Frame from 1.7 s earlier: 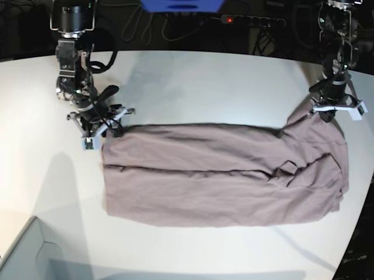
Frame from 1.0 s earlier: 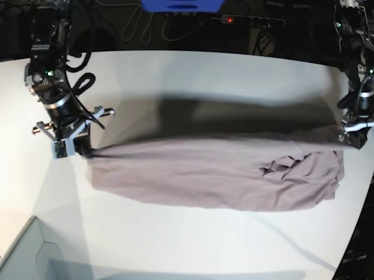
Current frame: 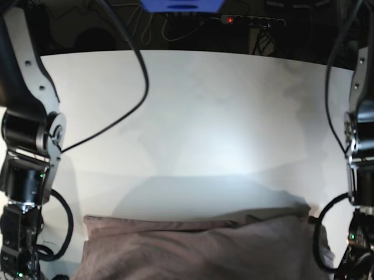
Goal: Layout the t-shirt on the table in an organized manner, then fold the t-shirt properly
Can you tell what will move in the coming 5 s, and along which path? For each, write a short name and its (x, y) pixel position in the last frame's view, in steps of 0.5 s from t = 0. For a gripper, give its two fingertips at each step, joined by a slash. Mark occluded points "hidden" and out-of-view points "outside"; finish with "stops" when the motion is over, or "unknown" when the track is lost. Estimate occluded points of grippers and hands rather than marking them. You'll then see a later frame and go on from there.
mauve t-shirt: (202, 254) (197, 250) (196, 232) (201, 181) (187, 153) (187, 153) (187, 153) (185, 153) (179, 149) (173, 142) (173, 142)
robot's left gripper: outside outside (328, 237)/(327, 238) (341, 124)/(341, 125) (336, 100)/(336, 100) (325, 135)/(322, 141) (289, 202)/(275, 216) (294, 171)/(279, 182) (296, 135)/(280, 143) (224, 127)/(203, 130) (241, 191)/(220, 196)
robot's right gripper: outside outside (66, 211)/(65, 212) (58, 149)/(57, 149) (58, 127)/(57, 127) (36, 146)/(18, 145) (152, 119)/(138, 123) (195, 94)/(194, 94) (118, 112)/(117, 112) (65, 142)/(65, 142) (139, 107)/(139, 107)

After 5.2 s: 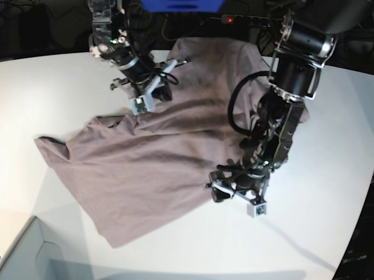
mauve t-shirt: (173, 142) (171, 142) (138, 136) (118, 143) (108, 146) (97, 152) (80, 163) (78, 166) (85, 164) (120, 153) (151, 138)
robot's left gripper: (240, 191)/(220, 196) (250, 153)/(232, 158) (216, 103)/(197, 107) (196, 174)/(175, 177) (195, 188)/(176, 193) (185, 180)/(165, 179) (236, 186)/(214, 188) (312, 134)/(293, 141) (333, 122)/(316, 131) (339, 130)/(322, 139) (364, 123)/(352, 137)
robot's right gripper: (170, 97)/(169, 97) (155, 98)/(154, 98) (72, 126)/(71, 126) (39, 144)/(38, 144) (115, 99)/(114, 99) (103, 111)/(103, 111) (50, 136)/(49, 136) (113, 192)/(112, 192) (140, 184)/(140, 184) (213, 143)/(212, 143) (210, 130)/(210, 130)

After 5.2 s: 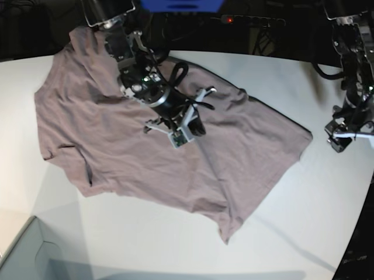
mauve t-shirt: (164, 131) (164, 131) (164, 131) (171, 133) (188, 140) (200, 161) (201, 162) (201, 162) (201, 159) (198, 167) (193, 176)
robot's left gripper: (351, 134)/(337, 148) (318, 134)/(304, 146) (312, 134)/(300, 144) (310, 136)/(310, 137) (327, 130)/(327, 131) (341, 135)/(340, 136) (338, 148)/(337, 148) (339, 151)/(338, 152) (342, 146)/(341, 146) (346, 159)/(345, 159) (326, 176)/(326, 177)
robot's right gripper: (202, 131)/(201, 131) (151, 97)/(151, 97) (93, 70)/(86, 71) (64, 72)/(45, 69) (83, 120)/(64, 119) (73, 180)/(54, 179) (89, 116)/(66, 120) (107, 95)/(86, 96) (90, 96)/(89, 96) (79, 146)/(78, 146) (84, 172)/(82, 172)

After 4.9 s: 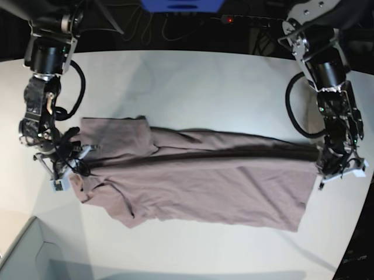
robot's left gripper: (326, 172)/(326, 173) (331, 168)/(322, 193) (334, 150)/(324, 174) (327, 163)/(318, 178) (327, 157)/(318, 173) (323, 160)/(316, 171) (319, 161)/(318, 163) (323, 154)/(316, 166) (317, 156)/(311, 166) (323, 172)/(323, 172) (326, 155)/(326, 155)
robot's right gripper: (82, 169)/(81, 169) (85, 175)/(84, 175) (83, 164)/(82, 164) (84, 161)/(83, 161) (84, 161)/(83, 161) (84, 155)/(83, 155) (84, 152)/(83, 152) (85, 147)/(84, 147) (85, 147)/(84, 147) (83, 147)/(81, 147) (75, 148)/(58, 149)

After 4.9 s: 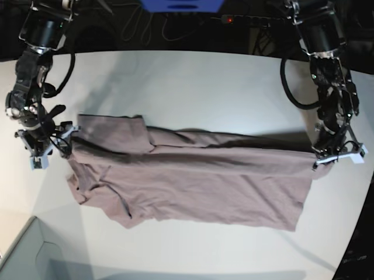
mauve t-shirt: (192, 176) (191, 175) (191, 173) (190, 162) (188, 146) (178, 188) (169, 231) (145, 261) (157, 251) (171, 205) (180, 157)
robot's left gripper: (325, 160)/(325, 160) (327, 154)/(327, 155) (326, 145)/(326, 146) (345, 135)/(345, 136) (343, 108)/(343, 109) (327, 159)/(327, 159) outside outside outside (310, 156)/(310, 156) (321, 102)/(321, 102)
robot's right gripper: (71, 151)/(54, 152) (96, 124)/(79, 124) (87, 113)/(87, 113) (41, 113)/(40, 113) (35, 84)/(35, 83) (51, 148)/(50, 149) outside outside (22, 279)/(21, 279) (40, 135)/(39, 135) (38, 79)/(37, 79)

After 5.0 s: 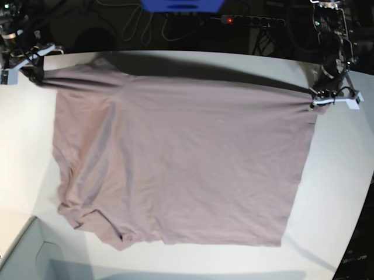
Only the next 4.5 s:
mauve t-shirt: (180, 157) (185, 139) (185, 145) (184, 150) (184, 154) (183, 157) stops
robot's left gripper: (321, 102)/(321, 102) (333, 90)/(333, 90) (333, 89)/(333, 89) (336, 110)/(336, 111) (320, 128)/(320, 128) (319, 149)/(319, 150) (327, 130)/(314, 143) (324, 113)/(312, 127) (322, 117)/(309, 130) (331, 111)/(321, 126)
robot's right gripper: (38, 79)/(37, 79) (47, 58)/(47, 58) (46, 62)/(46, 62) (44, 117)/(43, 117) (79, 143)/(78, 143) (76, 138)/(75, 138) (59, 139)/(51, 140) (57, 104)/(45, 106) (79, 86)/(67, 87) (88, 80)/(77, 81)

